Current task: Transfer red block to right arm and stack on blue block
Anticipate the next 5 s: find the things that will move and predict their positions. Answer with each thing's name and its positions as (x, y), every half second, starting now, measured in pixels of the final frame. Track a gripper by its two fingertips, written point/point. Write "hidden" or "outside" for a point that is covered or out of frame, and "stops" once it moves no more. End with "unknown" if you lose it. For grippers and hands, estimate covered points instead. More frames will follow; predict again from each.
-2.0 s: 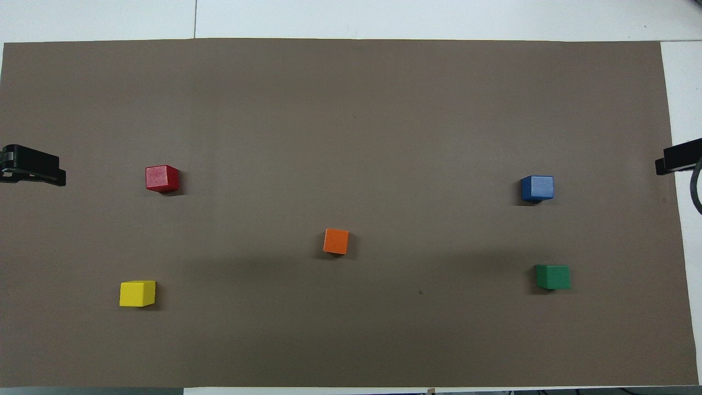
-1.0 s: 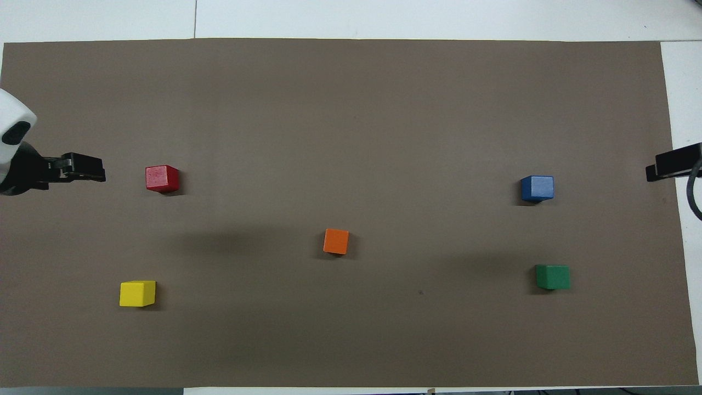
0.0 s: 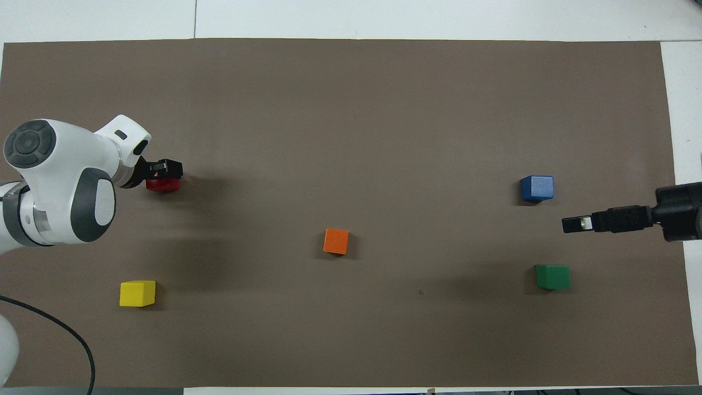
red block: (162, 179) (173, 182) (222, 198) (299, 220) (340, 231) (373, 258) (379, 255) (379, 250) (377, 248) (376, 247) (377, 239)
robot's left gripper: (177, 173)/(138, 179) (179, 173)/(158, 182) (236, 181)/(215, 202) (323, 203)/(311, 236) (354, 215)/(354, 249) (378, 242)/(377, 277) (381, 237)/(381, 271) (380, 228)/(382, 262) (380, 229)/(382, 262) (349, 201)/(355, 259) (270, 170)/(272, 225)
robot's right gripper: (573, 225)/(563, 226) (523, 236)/(534, 239) (481, 236)/(511, 237) (437, 242)/(477, 243) (398, 254)/(444, 260) (379, 242)/(421, 250) (366, 232)/(410, 243) (359, 238)/(402, 248) (363, 241)/(390, 247) (363, 235)/(388, 241) (361, 233)/(387, 237)

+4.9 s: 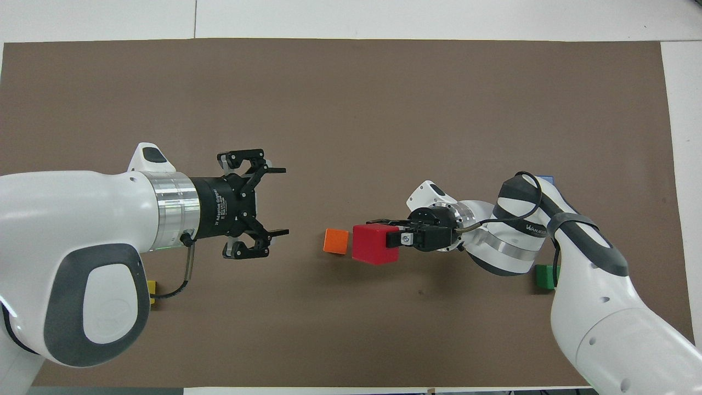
red block: (375, 244) (383, 217) (423, 215) (498, 227) (537, 203) (548, 190) (543, 186) (544, 184) stops
robot's left gripper: (284, 172)/(288, 228) (202, 169)/(191, 220) (165, 177)/(137, 220) (141, 176)/(106, 213) (85, 189)/(31, 207) (63, 152)/(1, 156) (69, 167)/(5, 167) (88, 186)/(29, 178) (99, 173)/(43, 167) (105, 178)/(51, 174) (101, 178)/(47, 175)
robot's right gripper: (362, 234)/(388, 239) (366, 213)/(390, 212) (415, 213)/(426, 206) (504, 223)/(487, 221) (553, 198)/(523, 200) (562, 176)/(535, 176) (555, 176)/(531, 175) (556, 182)/(532, 180) (560, 180)/(536, 178) stops

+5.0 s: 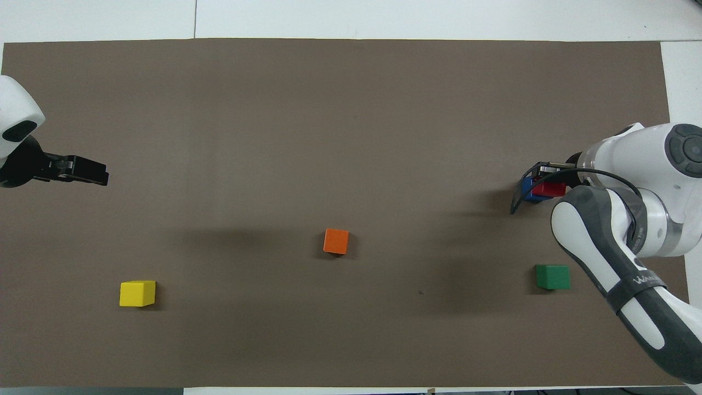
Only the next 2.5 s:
robot's right gripper: (562, 182)/(537, 177) (571, 183)/(531, 176) (610, 160)/(562, 160) (684, 177)/(623, 180) outside/(658, 190) outside/(654, 176)

